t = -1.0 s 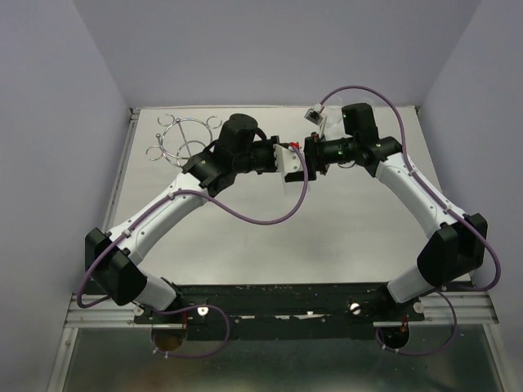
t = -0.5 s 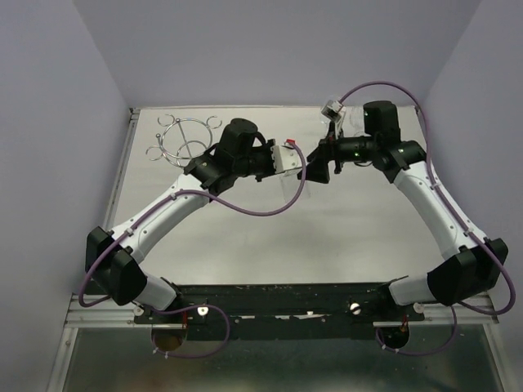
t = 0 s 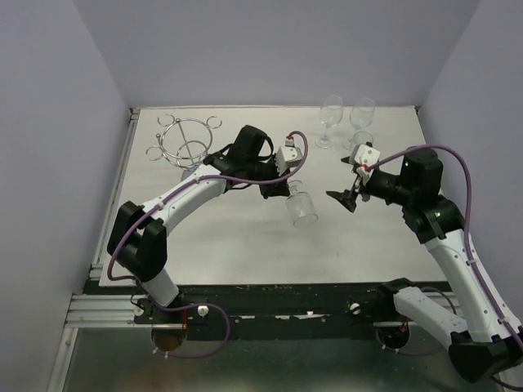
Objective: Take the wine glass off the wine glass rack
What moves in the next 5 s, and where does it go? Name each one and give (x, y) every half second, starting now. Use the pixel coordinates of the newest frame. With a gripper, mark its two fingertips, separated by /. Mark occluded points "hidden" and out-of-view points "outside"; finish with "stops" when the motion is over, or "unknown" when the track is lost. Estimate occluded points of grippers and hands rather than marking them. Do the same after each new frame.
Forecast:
clear wine glass: (298, 198) (300, 193) (300, 188) (301, 185) (300, 183) (300, 181) (314, 177) (325, 161) (327, 156) stops
robot's left gripper: (290, 193)/(290, 193) (294, 189)/(294, 189) (298, 186)/(298, 186) (298, 186)/(298, 186) (298, 186)/(298, 186) (293, 183)/(298, 188) (288, 178)/(295, 185) (284, 176)/(291, 185) (281, 174)/(289, 185) stops
robot's right gripper: (327, 190)/(342, 160) (316, 211)/(323, 180) (309, 211)/(316, 178) (306, 204)/(313, 173) (305, 203)/(311, 176) (306, 200)/(312, 176) (312, 185)/(323, 163) (320, 163)/(333, 146) (321, 155)/(334, 140) (322, 156)/(335, 142) (324, 153)/(338, 141)

